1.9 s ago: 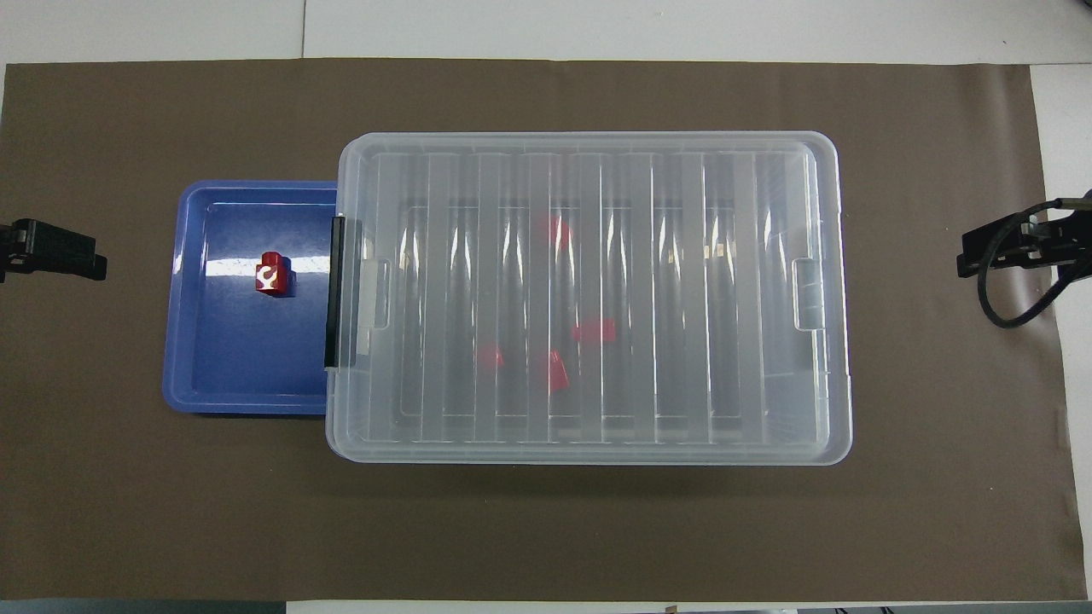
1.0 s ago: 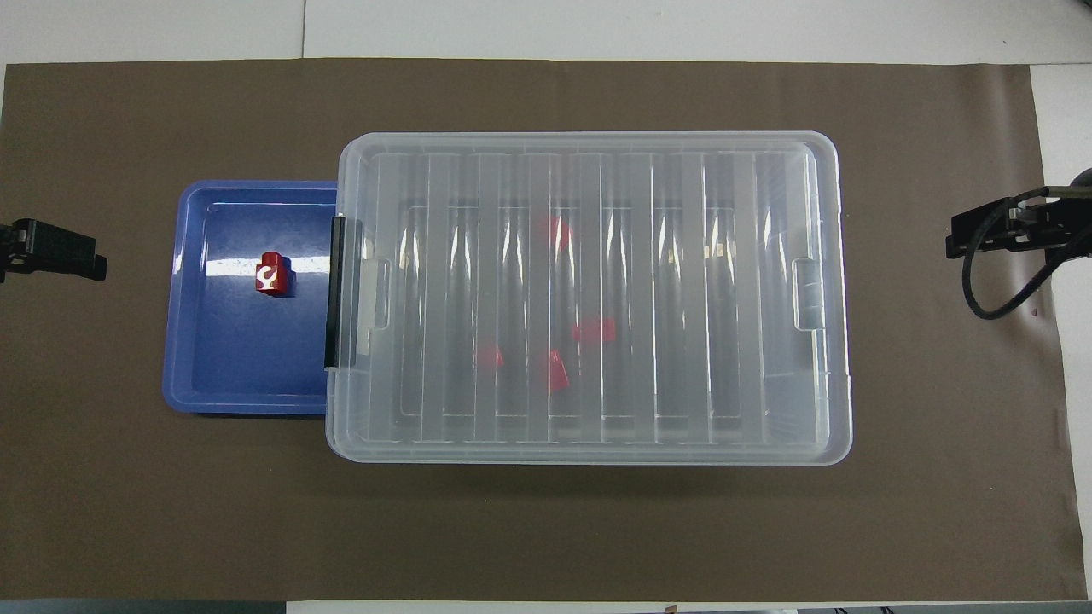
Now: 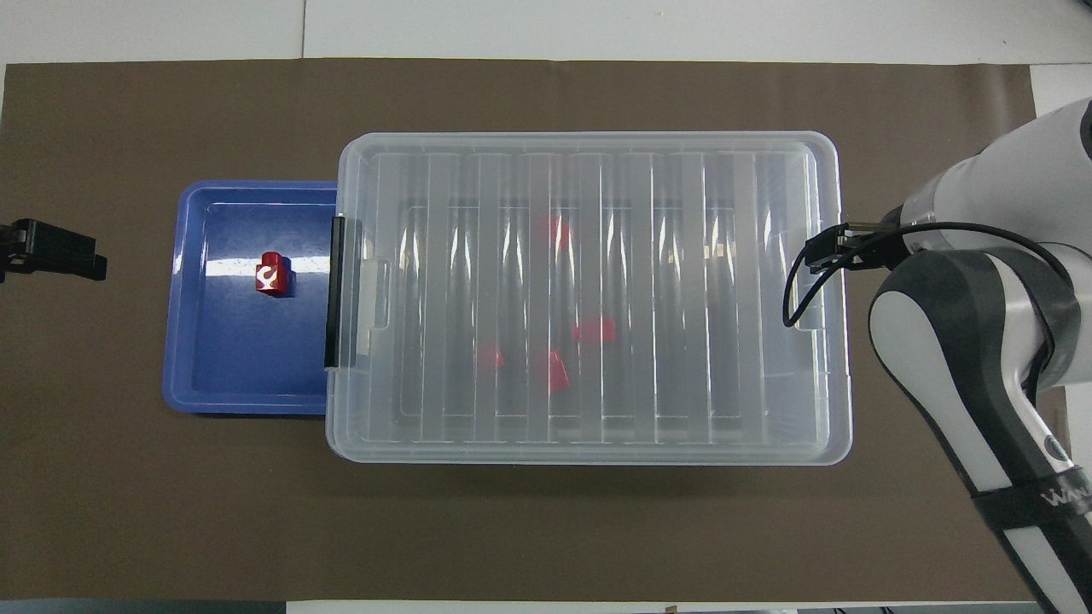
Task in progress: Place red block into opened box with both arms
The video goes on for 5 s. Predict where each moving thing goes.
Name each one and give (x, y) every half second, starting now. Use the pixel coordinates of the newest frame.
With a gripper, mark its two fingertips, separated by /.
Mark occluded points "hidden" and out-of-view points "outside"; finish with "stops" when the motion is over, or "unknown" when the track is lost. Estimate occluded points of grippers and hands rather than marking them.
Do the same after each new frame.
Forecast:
clear ribbed plastic lid: (590, 297) (591, 297) (624, 295) (674, 297) (714, 298) (731, 298) (740, 298) stops
red block: (271, 273) (271, 273) (271, 273) (271, 273) (271, 273) (271, 273) (263, 270) (225, 265) (260, 268) (393, 283) (447, 289)
robot's left gripper: (89, 265)/outside (92, 266)/outside (130, 267)/(40, 268) (195, 276)/(117, 276) (268, 278)/(204, 276) (296, 281)/(239, 279) (272, 270)/(250, 269) (226, 259)/(201, 258) (265, 268)/(236, 264) (413, 285)/(387, 280) (450, 283)/(427, 279)
robot's right gripper: (893, 271)/(819, 263) (900, 276)/(827, 269) (935, 273)/(863, 271) (976, 269)/(904, 273) (1020, 270)/(948, 279) (1042, 273)/(970, 284) (1047, 271)/(974, 281) outside/(1010, 262) (1089, 270)/(1000, 277) stops

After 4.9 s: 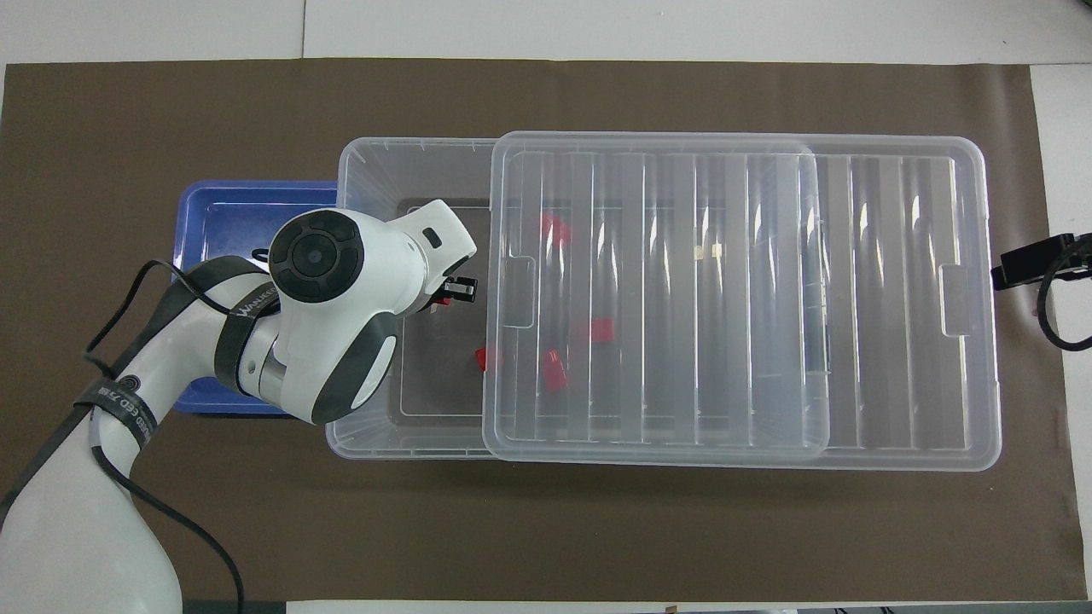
clear ribbed plastic lid: (740, 298) (740, 298) (740, 298) (740, 298) (737, 298) (737, 298) (737, 298) (737, 298) (737, 298) (733, 298) (698, 297)
robot's left gripper: (447, 282)/(424, 278) (461, 288)/(440, 286) (466, 285)/(427, 281) (465, 281)/(404, 276) (445, 292)/(376, 285) (353, 295)/(272, 295) (231, 259)/(147, 258) (159, 239)/(67, 237) (161, 244)/(69, 242) (116, 249)/(24, 250) (106, 265)/(12, 264)
robot's right gripper: (1090, 270)/(1001, 278) outside/(1004, 278) outside/(1004, 278) outside/(1005, 278) outside/(1006, 278) outside/(1011, 278) outside/(1069, 272) (1049, 280)/(1048, 280) (1023, 280)/(1022, 280) (990, 273)/(989, 273) (947, 267)/(946, 267)

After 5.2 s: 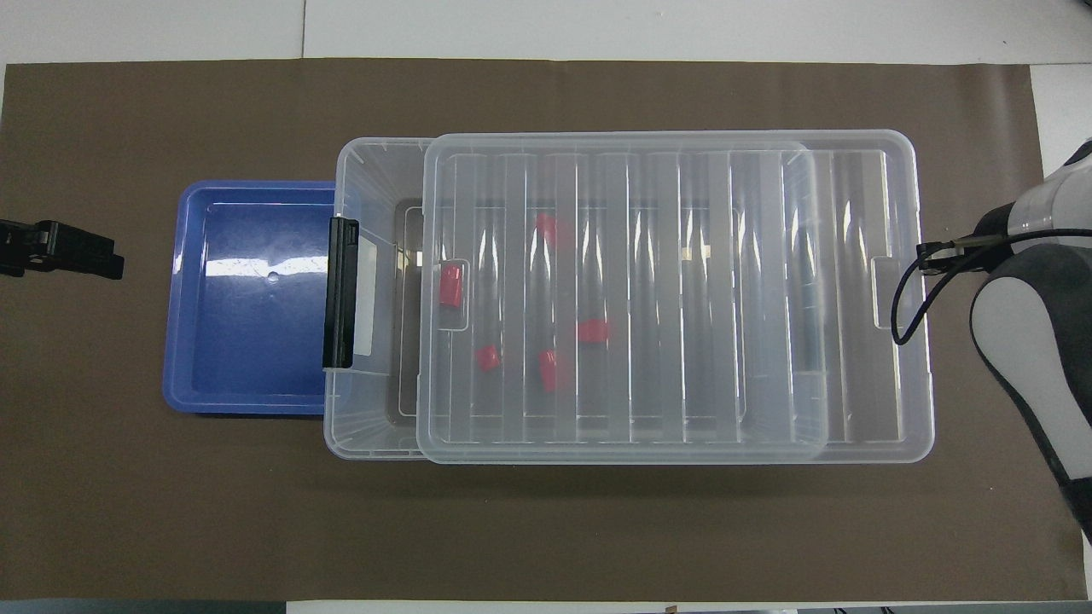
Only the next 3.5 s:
clear ribbed plastic lid: (674, 297) (625, 297) (608, 297) (590, 297) stops
robot's right gripper: (921, 265)/(921, 265) (880, 265)/(880, 265) (864, 266)/(863, 266) (851, 267)/(850, 267) (888, 269)/(887, 269) (1019, 286)/(992, 285) (1076, 282)/(982, 274) (1071, 277)/(977, 271)

